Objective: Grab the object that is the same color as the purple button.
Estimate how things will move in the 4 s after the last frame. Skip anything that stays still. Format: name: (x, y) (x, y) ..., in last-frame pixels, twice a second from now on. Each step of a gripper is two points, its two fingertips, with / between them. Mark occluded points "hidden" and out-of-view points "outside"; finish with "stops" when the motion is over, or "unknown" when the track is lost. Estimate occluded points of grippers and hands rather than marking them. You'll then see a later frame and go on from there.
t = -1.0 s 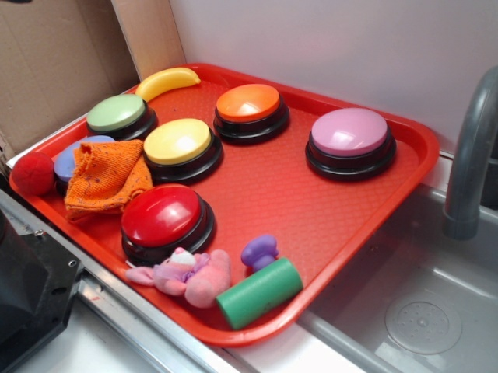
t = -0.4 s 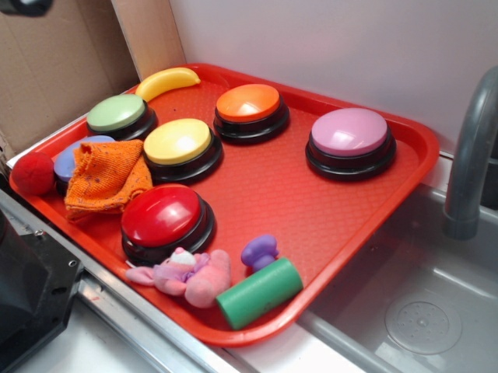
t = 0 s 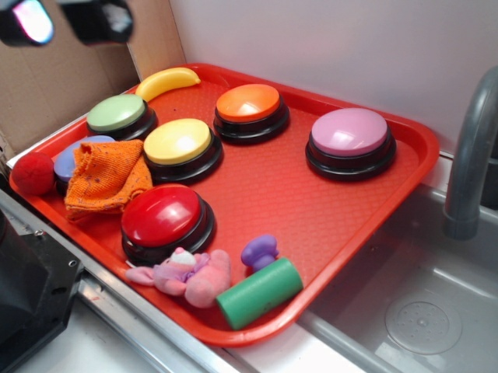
small purple toy: (260, 253) (260, 253) (260, 253) (260, 253) (260, 253) (260, 253) (246, 217) (228, 173) (217, 146)
robot's right gripper: (55, 52)/(119, 48) (145, 138)/(220, 126) (195, 211)/(272, 207) (215, 256)/(293, 250) (224, 260)/(298, 253) (234, 268)/(304, 263) (251, 268)/(297, 265) (232, 236)/(277, 234) (201, 108)/(242, 113)

